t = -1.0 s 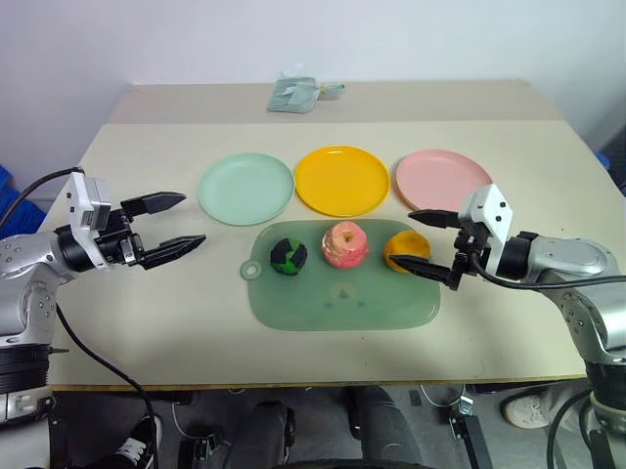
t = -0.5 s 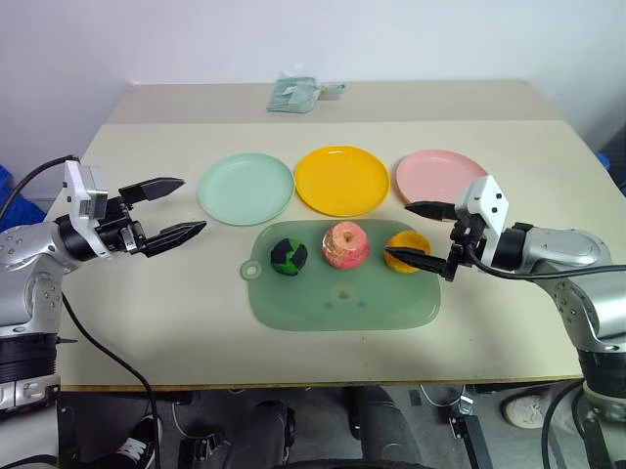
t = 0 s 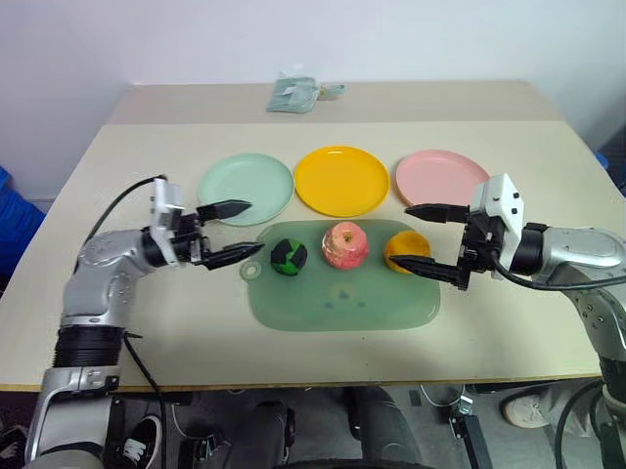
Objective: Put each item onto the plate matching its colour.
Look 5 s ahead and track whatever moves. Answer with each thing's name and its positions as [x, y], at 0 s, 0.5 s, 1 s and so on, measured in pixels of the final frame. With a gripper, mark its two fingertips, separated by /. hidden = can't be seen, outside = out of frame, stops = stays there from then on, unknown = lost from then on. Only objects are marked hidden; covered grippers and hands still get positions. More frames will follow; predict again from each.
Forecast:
dark mangosteen with green leaves: [289, 256] [289, 256] [285, 230] [260, 188] [253, 185] [268, 186] [274, 187] stops
pink-red apple: [345, 245] [345, 245] [345, 245] [345, 245] [345, 245] [345, 245] [345, 245] [362, 211] [400, 164] [414, 175] [427, 185]
left gripper: [252, 204]/[265, 244] [291, 232]/[299, 274] [290, 217]/[295, 241] [255, 163]/[275, 184] [242, 144]/[270, 164] [248, 193]/[263, 230] [252, 214]/[262, 257] [250, 200]/[264, 242] [251, 185]/[268, 224] [251, 192]/[265, 232] [252, 200]/[262, 241]
right gripper: [404, 210]/[388, 258] [410, 212]/[392, 258] [413, 202]/[392, 248] [401, 201]/[380, 244] [387, 202]/[367, 243] [361, 209]/[339, 243] [355, 222]/[333, 253] [374, 195]/[355, 213] [410, 161]/[389, 176] [416, 194]/[394, 216] [421, 227]/[400, 256]

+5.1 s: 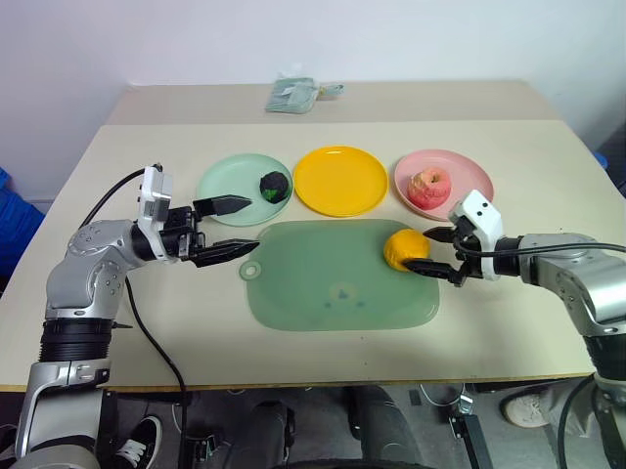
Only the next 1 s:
yellow-orange fruit: [407, 251] [383, 226] [353, 194]
left gripper: [252, 201]/[261, 242] [243, 194]/[258, 232] [231, 185]/[253, 219]
right gripper: [423, 234]/[401, 264] [400, 201]/[375, 225] [380, 159]/[349, 176]

